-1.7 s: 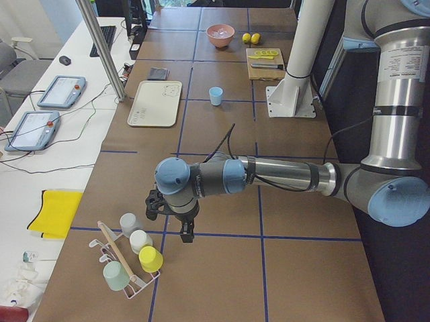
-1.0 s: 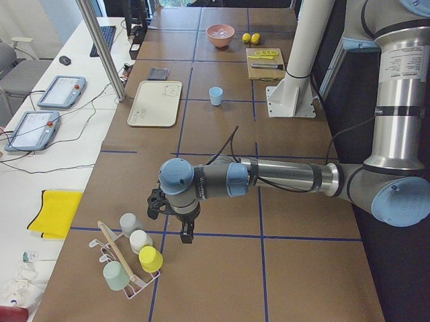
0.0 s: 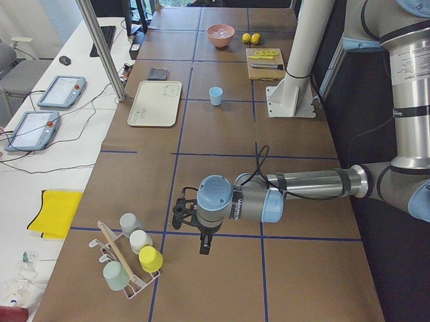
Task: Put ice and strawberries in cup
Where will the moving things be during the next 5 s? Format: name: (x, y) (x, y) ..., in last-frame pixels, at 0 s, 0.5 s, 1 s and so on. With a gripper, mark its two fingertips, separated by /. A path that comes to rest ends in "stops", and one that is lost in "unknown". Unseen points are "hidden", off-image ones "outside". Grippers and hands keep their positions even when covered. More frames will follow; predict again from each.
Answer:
robot's left gripper: (204, 247)/(208, 221) (205, 243)/(207, 218) (204, 241)/(206, 216) (199, 236)/(200, 211) (196, 233)/(198, 209) stops
robot's right gripper: (211, 1)/outside (214, 9)/(213, 5) (215, 20)/(218, 15) (221, 24)/(226, 20) (222, 30)/(228, 27) (219, 32)/(225, 28) (219, 33)/(225, 29) (220, 35)/(226, 31) stops

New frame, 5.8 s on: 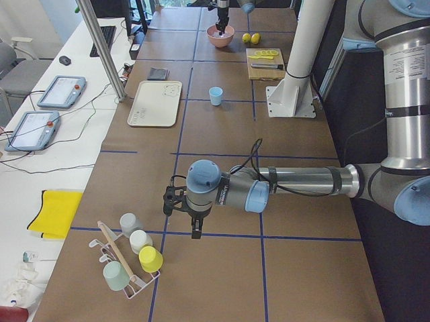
clear ice cube: (221, 35) (218, 35) (215, 43) (214, 65) (215, 80) hidden hidden hidden hidden hidden hidden
robot's left gripper: (196, 233)/(198, 208) (196, 233)/(198, 208) (195, 230)/(197, 206) (193, 227)/(197, 203) stops
robot's right gripper: (222, 35)/(224, 33) (221, 32)/(223, 31) (215, 41)/(217, 41) (213, 66)/(215, 65) (215, 81)/(217, 80) (216, 85)/(220, 83) (212, 81)/(217, 78) (204, 57)/(208, 54) (208, 37)/(209, 32) (218, 25)/(216, 20) (222, 25)/(218, 19)

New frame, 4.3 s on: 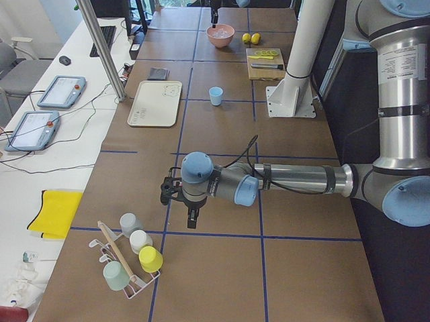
clear ice cube: (224, 32) (224, 32) (224, 32) (224, 32) (224, 32) (223, 31) (222, 30) (222, 29) (219, 46) (216, 62) (215, 80)
robot's right gripper: (214, 28)/(213, 23) (221, 25)/(218, 19) (223, 27)/(219, 21) (225, 31)/(221, 26) (225, 32)/(222, 27) (225, 33)/(222, 28) (224, 32)/(222, 30) (223, 28)/(221, 26) (218, 34)/(218, 32) (217, 58)/(217, 57) (216, 81)/(217, 79)

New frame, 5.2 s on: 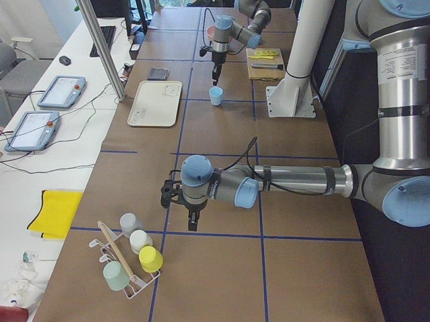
robot's right gripper: (216, 85)/(217, 84) (216, 90)/(217, 88) (215, 88)/(217, 83) (208, 62)/(210, 58) (209, 39)/(210, 35) (215, 31)/(216, 25) (217, 31)/(217, 25) (217, 34)/(217, 28) (218, 35)/(218, 30) stops

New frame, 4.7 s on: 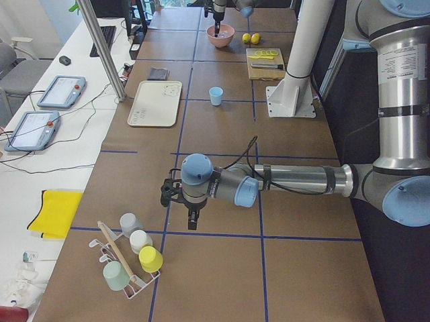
clear ice cube: (216, 36) (215, 37) (214, 39) (212, 41) (215, 63) (217, 78) (217, 85) (216, 90) hidden hidden hidden
robot's left gripper: (193, 225)/(197, 202) (193, 224)/(197, 201) (193, 224)/(196, 201) (193, 224)/(196, 201) (193, 224)/(197, 201) (193, 224)/(196, 201) (193, 223)/(196, 200) (193, 223)/(196, 200) (196, 214)/(198, 193) (204, 193)/(205, 175) (210, 190)/(210, 173)
robot's right gripper: (217, 37)/(217, 32) (218, 34)/(218, 32) (216, 30)/(216, 29) (213, 38)/(213, 38) (215, 61)/(216, 60) (219, 82)/(220, 81) (217, 88)/(219, 87) (216, 89)/(219, 86) (207, 73)/(213, 70) (198, 42)/(202, 38) (197, 39)/(201, 34)

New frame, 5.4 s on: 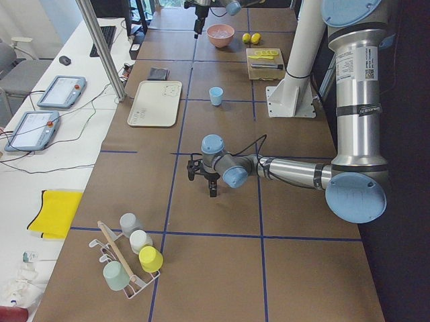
robot's left gripper: (213, 196)/(212, 179) (212, 197)/(211, 182) (211, 196)/(210, 183) (211, 194)/(211, 185) (212, 193)/(212, 184) (212, 191)/(212, 185) (205, 153)/(204, 148) (211, 107)/(210, 102) (216, 90)/(215, 85) stops
robot's right gripper: (197, 38)/(200, 34) (197, 38)/(201, 34) (197, 38)/(201, 34) (198, 38)/(201, 34) (198, 38)/(201, 34) (198, 37)/(201, 34) (197, 35)/(201, 31) (197, 28)/(201, 25) stops

